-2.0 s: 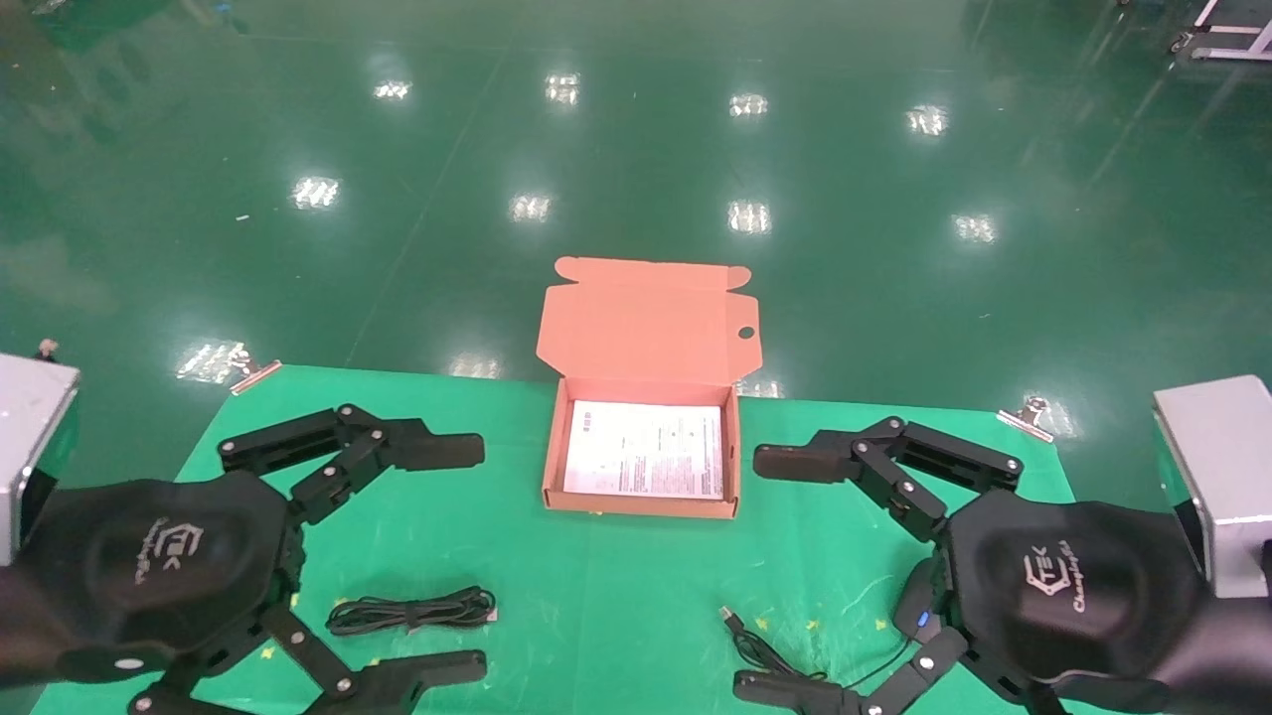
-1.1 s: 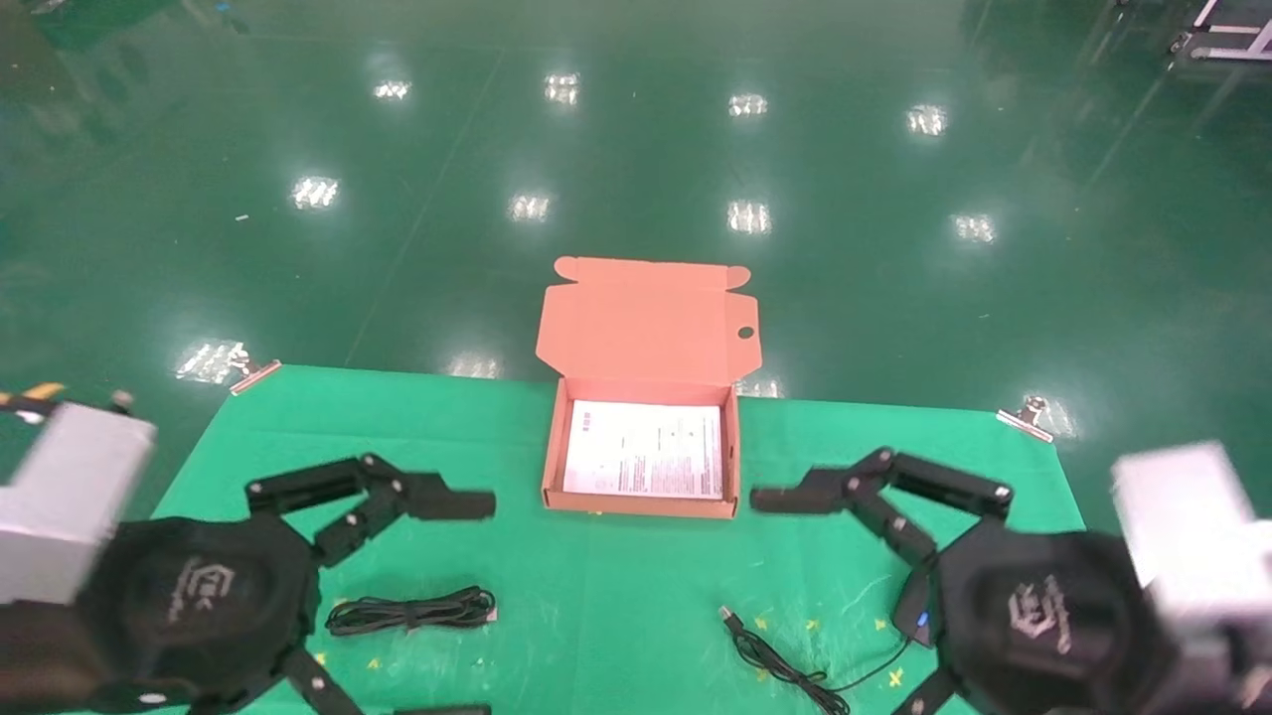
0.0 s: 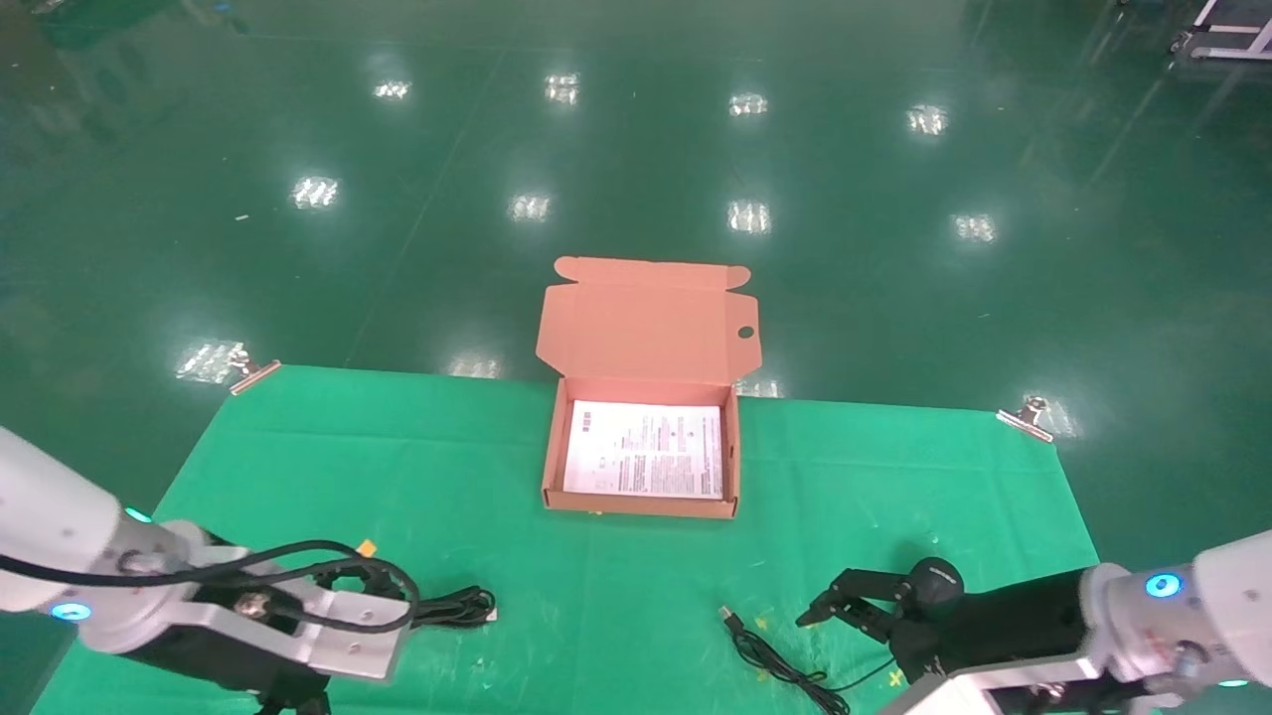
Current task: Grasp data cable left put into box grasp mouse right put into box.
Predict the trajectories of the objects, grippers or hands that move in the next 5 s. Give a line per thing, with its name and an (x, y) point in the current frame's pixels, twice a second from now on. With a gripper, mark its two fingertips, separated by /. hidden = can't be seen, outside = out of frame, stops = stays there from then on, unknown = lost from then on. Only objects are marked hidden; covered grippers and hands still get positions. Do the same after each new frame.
bundled black data cable: (411, 612) (411, 612) (411, 612) (411, 612) (411, 612) (412, 615) (413, 620) (413, 586) (417, 487) (436, 352) (455, 217)
black wired mouse: (922, 600) (922, 600) (922, 600) (922, 600) (922, 600) (922, 600) (922, 600) (923, 597) (909, 560) (834, 402) (759, 244)
robot's left gripper: outside/(415, 648) (396, 704)/(408, 614) (408, 675)/(404, 598) (411, 666)/(401, 595) (412, 663)/(401, 596) (414, 656)/(406, 606) (414, 642)/(411, 621) (413, 626)/(412, 618) (405, 499)/(403, 492) (408, 358)/(407, 350) (429, 242)/(427, 234)
robot's right gripper: outside/(814, 643) outside/(814, 633) outside/(810, 633) outside/(801, 634) outside/(800, 637) (812, 710)/(799, 645) (805, 693)/(799, 663) (807, 669)/(805, 662) (836, 534)/(837, 530) (827, 313)/(828, 309) (726, 125)/(727, 120)

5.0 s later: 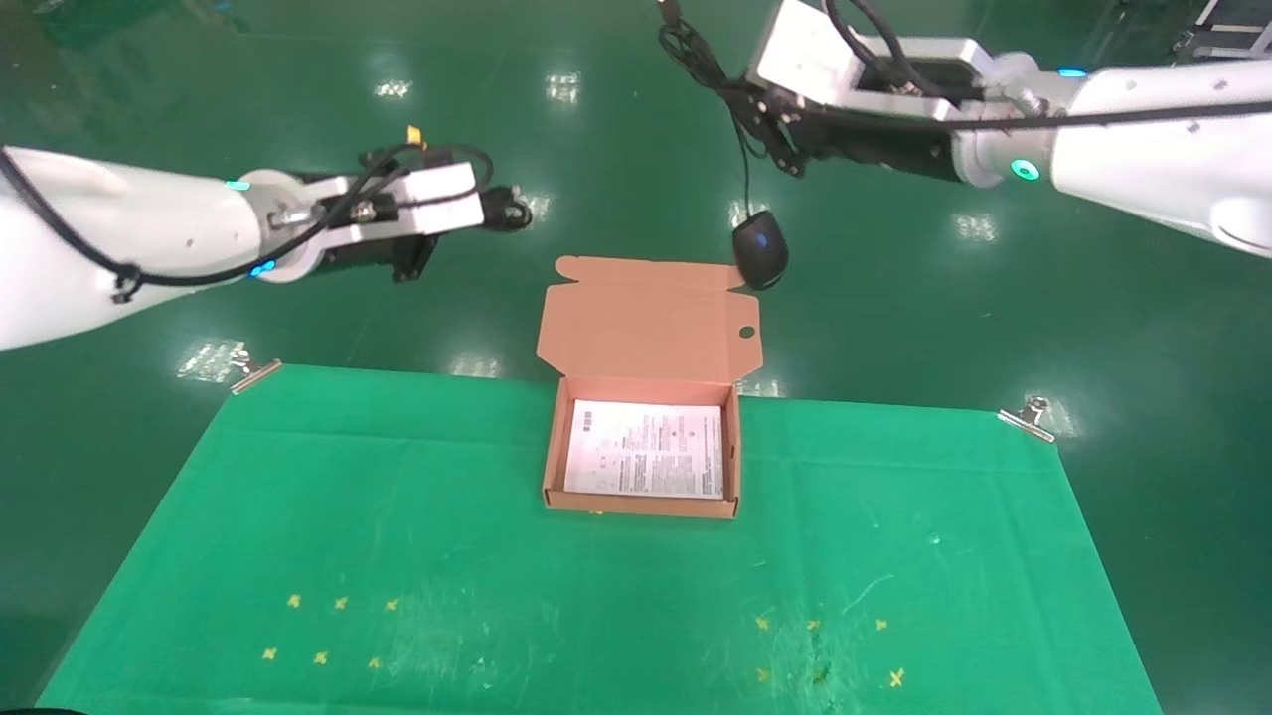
bundled black data cable: (455, 217) (404, 237) (354, 258) (361, 267) (368, 275) (376, 284) (533, 338) (612, 387) (656, 419) (649, 426) (638, 431)
black wired mouse: (759, 244) (707, 296) (654, 348) (645, 386) (637, 424) (628, 463) (624, 465) stops
robot's left gripper: (429, 242)/(427, 234) (409, 222)/(407, 215) (322, 269)/(320, 261) (303, 283)/(301, 275) (302, 284)/(300, 276) (353, 305)/(352, 298) (510, 350)/(509, 344) (601, 394)/(600, 388) (638, 426)/(638, 420) (627, 414)/(626, 401) (574, 294)/(564, 256)
robot's right gripper: (726, 125)/(727, 120) (647, 132)/(648, 128) (620, 226)/(621, 222) (611, 329)/(612, 326) (628, 372)/(629, 368) (639, 372)/(642, 362) (740, 334)/(753, 298) (831, 344)/(855, 281) (849, 355)/(877, 280) (850, 343)/(879, 268) (859, 302)/(889, 222)

